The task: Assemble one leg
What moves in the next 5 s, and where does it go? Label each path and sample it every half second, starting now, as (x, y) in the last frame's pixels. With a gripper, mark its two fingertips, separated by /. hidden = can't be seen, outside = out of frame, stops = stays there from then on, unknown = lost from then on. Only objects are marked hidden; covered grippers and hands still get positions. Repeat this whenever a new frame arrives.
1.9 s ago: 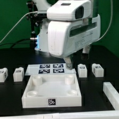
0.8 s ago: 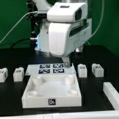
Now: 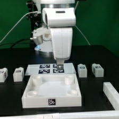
white square tabletop: (52, 91) (52, 91) (52, 91) (53, 91) (54, 92) (57, 93) (72, 97) (82, 100) (84, 101) stops
gripper: (60, 68)/(57, 60) (53, 74)/(52, 67) (54, 86)/(53, 76) (54, 84)/(53, 78) (54, 81)/(54, 80) (54, 81)/(54, 80) (63, 82)/(63, 82) (79, 87)/(78, 87) (79, 88)/(78, 87) (79, 92)/(77, 83) (79, 93)/(76, 83)

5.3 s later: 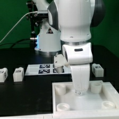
white table leg with tags: (98, 70) (98, 70) (98, 70) (98, 70) (98, 70) (98, 70) (98, 70) (98, 70) (98, 70) (99, 70) (100, 70)
gripper: (79, 93)/(76, 83) (81, 77)/(84, 68) (93, 70)/(108, 65) (92, 69)/(110, 66) (95, 65)/(113, 63) (95, 64)/(113, 63) (94, 65)/(111, 64) (93, 67)/(109, 65) (93, 68)/(109, 66) (93, 68)/(108, 67) (97, 68)/(104, 67)

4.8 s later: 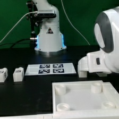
white table leg with tags: (100, 70) (100, 70) (100, 70) (102, 52) (100, 48) (99, 43) (96, 42) (91, 44) (97, 51) (110, 65) (112, 70)
gripper: (96, 68)/(106, 67) (97, 68)/(104, 67) (97, 67)/(104, 67) (99, 54)/(106, 53) (91, 41)/(100, 40) (92, 41)/(101, 39) (88, 39)/(97, 38) (83, 44)/(94, 42) (89, 48)/(100, 47) (103, 63)/(113, 61) (104, 68)/(115, 66)

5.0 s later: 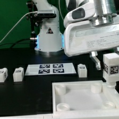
white table leg with tags: (112, 70) (107, 73) (103, 80) (107, 84) (108, 86) (109, 87) (109, 90) (109, 91) (109, 93) stops
gripper: (104, 68)/(115, 66) (98, 70)/(109, 68) (95, 79)/(106, 77) (99, 82)/(110, 80) (101, 84)/(111, 81) (101, 84)/(112, 81) (101, 87)/(112, 85) (101, 91)/(112, 88) (100, 91)/(114, 88) (94, 92)/(118, 87) (94, 92)/(118, 87)

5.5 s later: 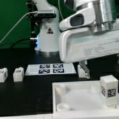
gripper: (93, 76)/(118, 70) (95, 76)/(118, 69) (97, 82)/outside (100, 87)/outside (105, 85)/(117, 81) (101, 86)/(113, 85) (103, 85)/(115, 87) (107, 84)/(115, 89) (109, 84)/(116, 91) (101, 82)/outside (98, 86)/outside

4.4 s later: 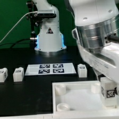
gripper: (104, 82)/outside (98, 85)/outside (99, 87)/outside (107, 86)/outside (109, 86)/(118, 90) (111, 86)/(118, 92) (102, 85)/outside (100, 88)/outside (102, 90)/outside (104, 90)/(116, 91) (107, 89)/(113, 93)

